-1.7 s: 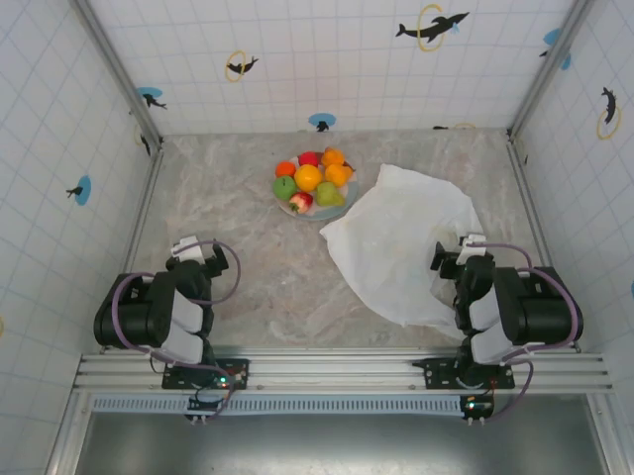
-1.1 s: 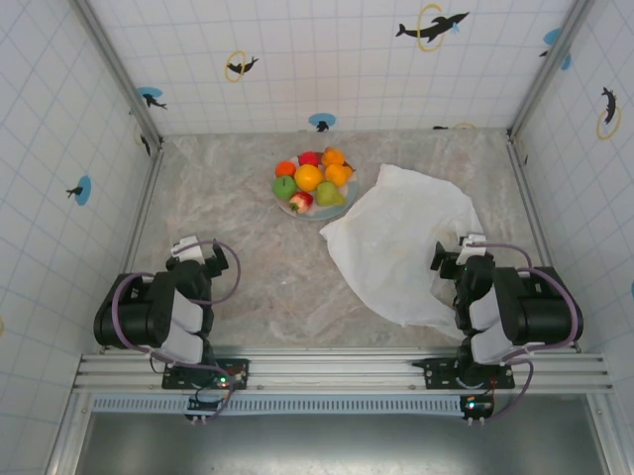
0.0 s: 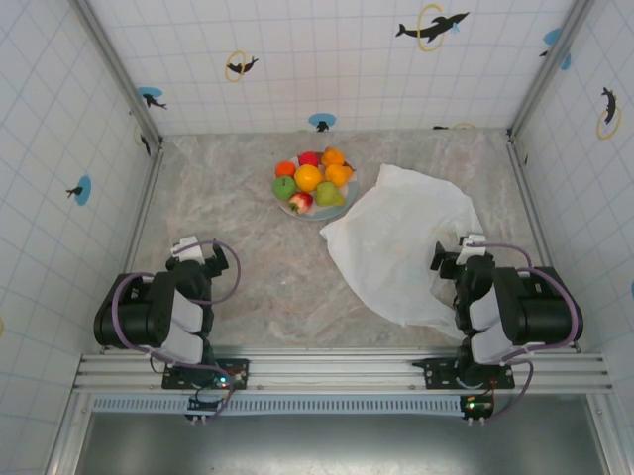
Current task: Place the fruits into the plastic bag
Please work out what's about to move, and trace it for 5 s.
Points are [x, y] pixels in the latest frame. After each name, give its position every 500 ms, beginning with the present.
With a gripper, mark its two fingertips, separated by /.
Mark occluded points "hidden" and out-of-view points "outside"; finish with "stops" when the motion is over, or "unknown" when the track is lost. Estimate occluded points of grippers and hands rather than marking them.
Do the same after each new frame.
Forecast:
white plastic bag: [404, 245] [404, 245] [404, 245] [409, 245] [418, 245] [402, 226] [376, 216] [361, 212] [363, 214] [363, 214] [372, 219]
robot's left gripper: [181, 250]/[214, 241] [170, 244]/[201, 228] [269, 241]/[293, 234] [333, 258]/[358, 258] [354, 267]/[360, 267] [349, 235]/[349, 235] [310, 210]/[310, 210] [311, 216]/[311, 216] [311, 216]/[311, 216] [312, 217]/[312, 217] [316, 213]/[318, 214]
robot's right gripper: [439, 242]/[473, 246] [455, 232]/[490, 243] [419, 233]/[451, 242] [411, 240]/[443, 247] [412, 241]/[444, 249] [392, 235]/[424, 225] [373, 259]/[389, 231] [378, 270]/[386, 243] [377, 259]/[381, 244] [373, 255]/[377, 240] [371, 241]/[371, 241]

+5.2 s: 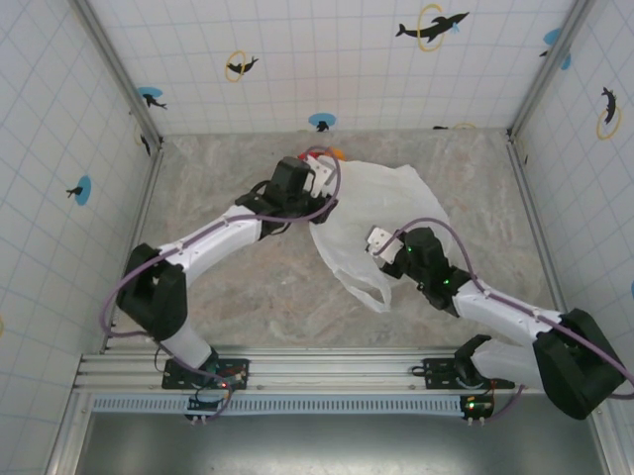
white plastic bag: [378, 222] [404, 228] [399, 223] [393, 219] [394, 227] [399, 243] [401, 248] [404, 244] [411, 240] [408, 246] [407, 247]
robot's left gripper: [319, 193]/[336, 203] [288, 181]/[322, 188] [313, 257]/[342, 271] [345, 243]/[371, 256] [366, 214]/[366, 214] [376, 228]/[376, 228] [376, 228]/[376, 228] [359, 237]/[359, 237] [333, 247]/[348, 249] [319, 266]/[341, 275] [360, 279]/[374, 290]
robot's right gripper: [377, 240]/[377, 240] [396, 233]/[396, 233] [392, 214]/[392, 214] [391, 203]/[391, 203] [408, 198]/[408, 198] [397, 226]/[409, 222] [395, 234]/[419, 225] [421, 208]/[421, 208] [428, 205]/[428, 205] [420, 213]/[420, 213] [418, 214]/[418, 214]

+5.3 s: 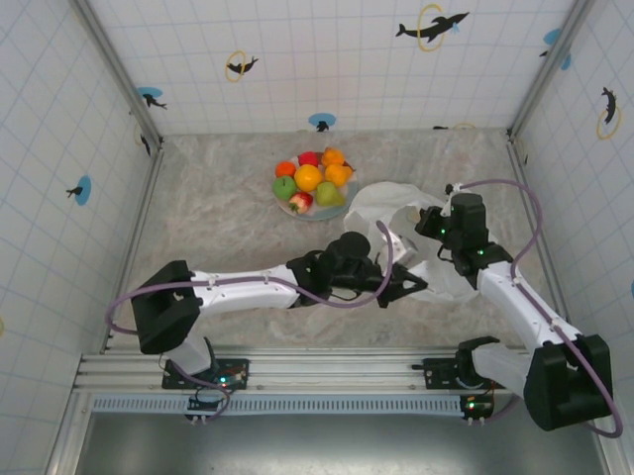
white plastic bag: [409, 244] [421, 240] [431, 249] [427, 244] [424, 240] [423, 239] [423, 239] [423, 239] [420, 239] [417, 239] [414, 239]
red-yellow pomegranate: [300, 202] [300, 202] [300, 202] [300, 202] [300, 202] [300, 202] [300, 202] [303, 202] [324, 229] [349, 262] [370, 265]
robot's left gripper: [425, 286]/[425, 287] [411, 283]/[417, 306] [346, 234]/[361, 257] [278, 205]/[307, 202] [284, 204]/[311, 202] [290, 203]/[315, 202] [293, 203]/[315, 203] [295, 205]/[313, 205] [288, 218]/[305, 217] [331, 274]/[346, 281] [366, 261]/[381, 269]
robot's right gripper: [421, 210]/[421, 210] [431, 208]/[431, 208] [439, 212]/[439, 212] [427, 210]/[427, 210] [425, 206]/[425, 206] [423, 206]/[423, 206] [424, 206]/[424, 206] [423, 206]/[423, 206] [424, 206]/[424, 206] [423, 201]/[423, 201] [418, 202]/[418, 202]

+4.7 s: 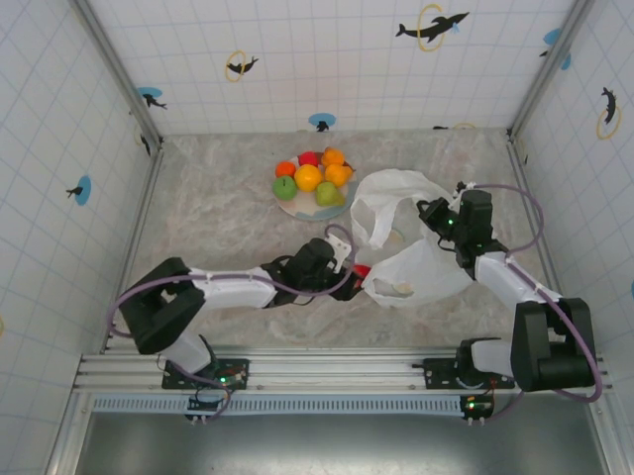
red-yellow pomegranate: [360, 275] [377, 258] [395, 240] [402, 241] [408, 245] [409, 245] [412, 245] hidden hidden hidden hidden
robot's left gripper: [351, 274]/[365, 283] [375, 250]/[391, 256] [389, 235]/[405, 238] [382, 239]/[406, 244] [355, 257]/[376, 266] [354, 267]/[371, 271] [377, 263]/[377, 263] [392, 245]/[392, 245] [357, 246]/[365, 247] [302, 225]/[325, 226] [253, 192]/[284, 189]
robot's right gripper: [418, 203]/[418, 203] [414, 207]/[414, 207] [410, 219]/[410, 219] [415, 217]/[415, 217] [418, 221]/[418, 221] [417, 220]/[417, 220] [424, 216]/[424, 216] [441, 200]/[441, 200] [434, 207]/[434, 207] [429, 203]/[429, 203] [426, 200]/[426, 200]

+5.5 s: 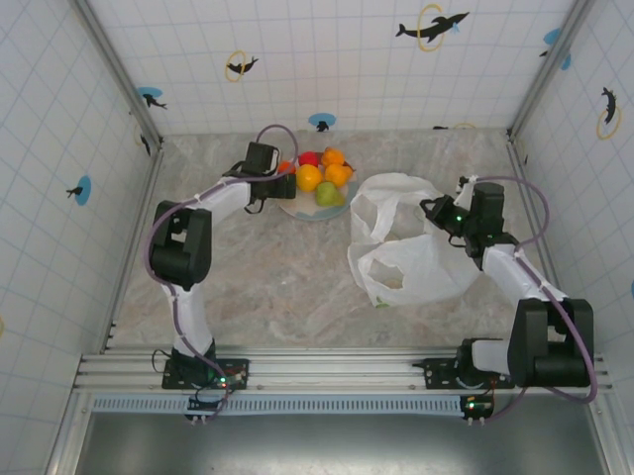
white plastic bag: [412, 241] [412, 241] [412, 241] [412, 241] [411, 241] [408, 240] [396, 239] [398, 241] [402, 241] [406, 240] [410, 239]
green apple: [284, 187] hidden hidden hidden hidden [364, 262] [377, 243] [391, 240] hidden hidden hidden
robot's left gripper: [264, 185]/[294, 186] [271, 188]/[297, 191] [276, 187]/[296, 189] [273, 210]/[293, 211] [335, 271]/[352, 280] [359, 257]/[375, 264] [370, 241]/[388, 242] [389, 237]/[407, 236] [382, 240]/[407, 242] [366, 249]/[390, 258] [342, 249]/[363, 262]
robot's right gripper: [421, 202]/[421, 202] [420, 202]/[420, 202] [420, 202]/[420, 202] [420, 202]/[420, 202] [417, 201]/[417, 201] [407, 202]/[407, 202] [399, 213]/[399, 213] [398, 216]/[398, 216] [407, 216]/[407, 216] [414, 216]/[414, 216] [417, 213]/[417, 213]

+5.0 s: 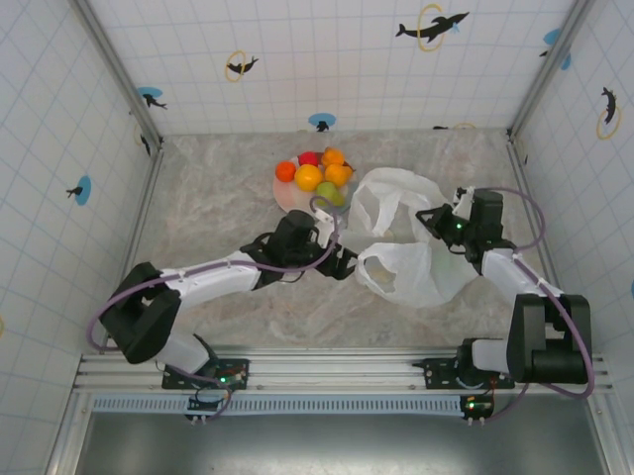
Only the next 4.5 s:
green pear: [329, 195] [329, 195] [329, 195] [330, 195] [332, 195] [333, 195] [347, 214] [360, 234] [375, 248] [392, 240]
robot's left gripper: [342, 249]/[364, 262] [304, 219]/[328, 225] [300, 200]/[328, 198] [310, 200]/[338, 197] [317, 196]/[342, 193] [322, 195]/[340, 193] [312, 220]/[331, 221] [342, 255]/[360, 261] [372, 245]/[389, 251] [381, 228]/[399, 228]
robot's right gripper: [417, 213]/[417, 213] [419, 214]/[419, 214] [418, 214]/[418, 214] [417, 214]/[417, 214] [417, 213]/[417, 213] [417, 213]/[417, 213] [417, 214]/[417, 214] [415, 214]/[415, 214] [407, 217]/[407, 217] [402, 218]/[402, 218]

